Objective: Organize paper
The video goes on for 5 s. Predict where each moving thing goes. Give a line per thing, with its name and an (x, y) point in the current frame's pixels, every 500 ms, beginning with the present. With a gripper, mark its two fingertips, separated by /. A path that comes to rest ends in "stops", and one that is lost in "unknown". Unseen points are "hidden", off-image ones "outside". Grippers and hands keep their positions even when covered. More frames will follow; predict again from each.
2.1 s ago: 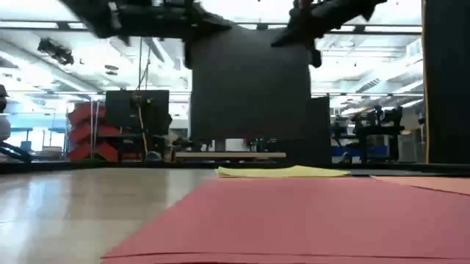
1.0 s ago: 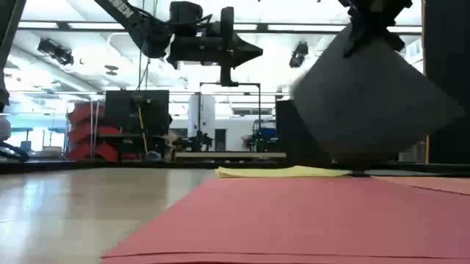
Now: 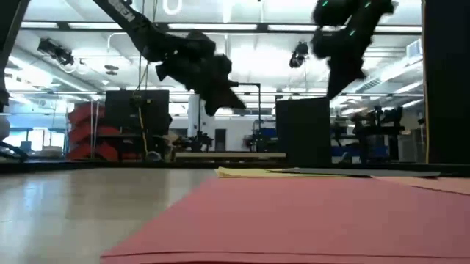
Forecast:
black paper sheet: (356, 172) (356, 172) (356, 172) (355, 172) (355, 171) (355, 169) (357, 168) (364, 171) (369, 173) (369, 173) (375, 173)
yellow paper stack: (282, 172) (282, 172) (282, 172) (277, 172) (271, 171) (266, 169) (261, 168) (257, 171) (254, 173) stops
robot's left gripper: (246, 106)/(246, 106) (240, 151)/(240, 151) (237, 165)/(237, 165) (229, 173)/(229, 173) (228, 174)/(228, 174) (228, 175)/(228, 175) (228, 175)/(228, 175) (205, 179)/(205, 179) stops
robot's right gripper: (328, 96)/(328, 96) (297, 141)/(294, 140) (296, 164)/(293, 162) (290, 158)/(285, 157) (289, 158)/(283, 157) (292, 174)/(285, 173) (292, 173)/(290, 172) (286, 157)/(285, 157) (267, 150)/(265, 151) (279, 172)/(279, 171) (288, 172)/(289, 171)

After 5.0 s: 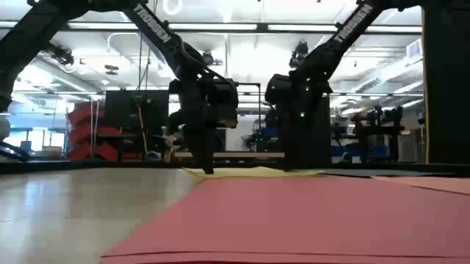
black paper sheet: (375, 173) (389, 173) (394, 172) stops
yellow paper stack: (253, 173) (257, 173) (257, 173) (257, 173) (257, 173) (261, 173) (269, 173) stops
pink paper stack: (312, 220) (312, 220) (312, 220) (312, 220) (312, 220) (312, 220) (301, 222) stops
robot's left gripper: (205, 179)/(205, 179) (205, 179)/(205, 179) (205, 179)/(205, 179) (205, 179)/(205, 179) (206, 179)/(206, 179) (209, 179)/(209, 179) (226, 171)/(226, 171) (227, 175)/(227, 175) stops
robot's right gripper: (288, 172)/(289, 171) (306, 174)/(308, 172) (317, 171)/(319, 168) (321, 126)/(323, 126) (390, 138)/(389, 140) (424, 147)/(424, 147) (445, 162)/(445, 162) (436, 181)/(436, 181) (427, 180)/(427, 180) (435, 181)/(435, 181) (445, 175)/(445, 175)

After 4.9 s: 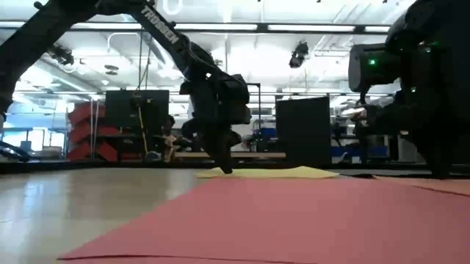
yellow paper stack: (269, 173) (269, 173) (269, 173) (271, 173) (275, 172) (280, 172) (276, 172) (272, 172) stops
robot's left gripper: (226, 176)/(226, 176) (226, 176)/(226, 176) (226, 176)/(226, 176) (227, 176)/(227, 176) (230, 175)/(230, 175) (237, 173)/(237, 173) (231, 171)/(231, 171) (242, 138)/(241, 137) (231, 6)/(231, 6) (157, 20)/(157, 20) (131, 61)/(131, 61)
robot's right gripper: (444, 180)/(444, 180) (432, 172)/(432, 172) (432, 183)/(432, 183) (430, 182)/(430, 182) (429, 181)/(429, 181) (428, 181)/(428, 181) (419, 171)/(419, 171) (400, 156)/(400, 156) (313, 22)/(313, 22) (364, 24)/(364, 24) (362, 50)/(362, 50)

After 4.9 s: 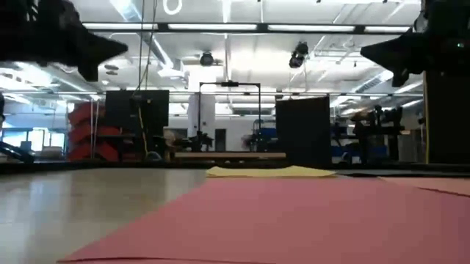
robot's left gripper: (127, 47)/(127, 47) (132, 69)/(132, 69) stops
robot's right gripper: (361, 50)/(361, 50) (359, 74)/(359, 74) stops

